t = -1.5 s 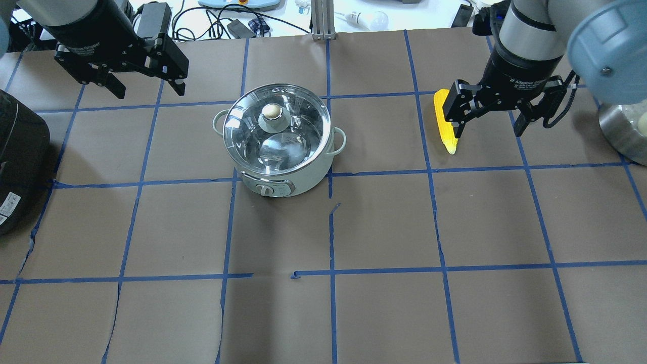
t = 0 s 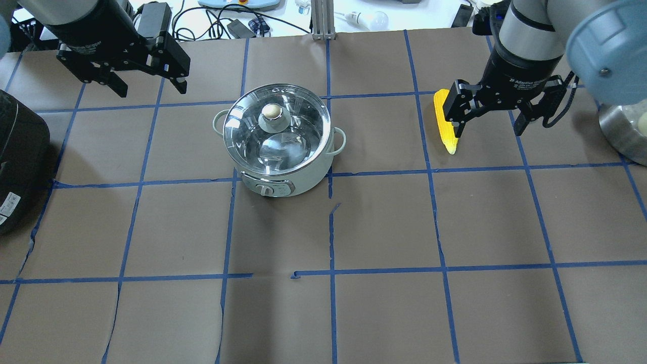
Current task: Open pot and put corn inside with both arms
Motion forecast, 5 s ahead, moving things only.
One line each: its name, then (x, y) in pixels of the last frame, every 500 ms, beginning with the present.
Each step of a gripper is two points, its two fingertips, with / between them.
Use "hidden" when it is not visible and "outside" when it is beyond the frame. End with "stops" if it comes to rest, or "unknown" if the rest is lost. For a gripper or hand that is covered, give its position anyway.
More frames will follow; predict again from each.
robot's left gripper: (129, 93)/(183, 89) (130, 94)/(184, 90) (131, 96)/(185, 92) (131, 97)/(185, 92) (142, 97)/(195, 89) (222, 90)/(268, 75) (251, 102)/(292, 92) (255, 106)/(294, 99) (257, 113)/(292, 108) (263, 116)/(286, 112) (259, 111)/(281, 108)
robot's right gripper: (459, 133)/(514, 132) (459, 134)/(514, 132) (459, 133)/(514, 132) (459, 133)/(513, 131) (459, 133)/(514, 131) (458, 133)/(513, 131) (462, 128)/(516, 126) (460, 117)/(508, 116) (444, 103)/(483, 103) (432, 107)/(467, 107) (429, 114)/(463, 113)

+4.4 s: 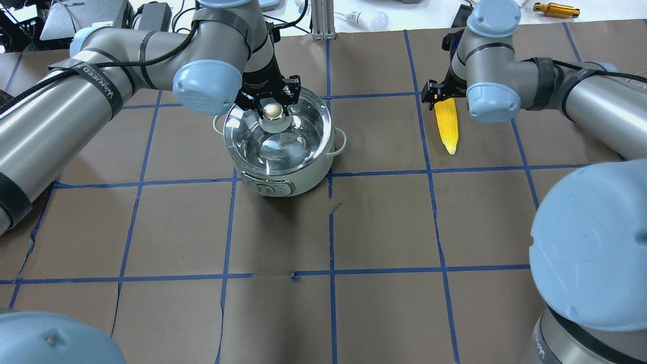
glass pot lid: (277, 127) (271, 123) (232, 108) (167, 127) (131, 149) (132, 161) (134, 164) stops
yellow corn cob: (446, 121) (446, 121) (446, 121) (448, 105) (417, 85) (347, 90) (297, 112) (285, 130) (286, 139) stops
robot's left gripper: (262, 115)/(288, 112) (262, 115)/(283, 111) (218, 94)/(241, 89) (141, 109)/(164, 105) (112, 138)/(131, 137) (118, 151)/(136, 150) (120, 153)/(138, 153) (120, 155)/(138, 154) (109, 151)/(141, 148) (98, 129)/(136, 125) (124, 96)/(169, 89)
robot's right gripper: (434, 105)/(469, 105) (430, 112)/(463, 112) (434, 117)/(458, 117) (441, 108)/(455, 108) (419, 73)/(433, 74) (340, 74)/(355, 74) (290, 103)/(304, 103) (278, 124)/(291, 123) (268, 126)/(299, 123) (279, 101)/(319, 97) (347, 68)/(392, 70)

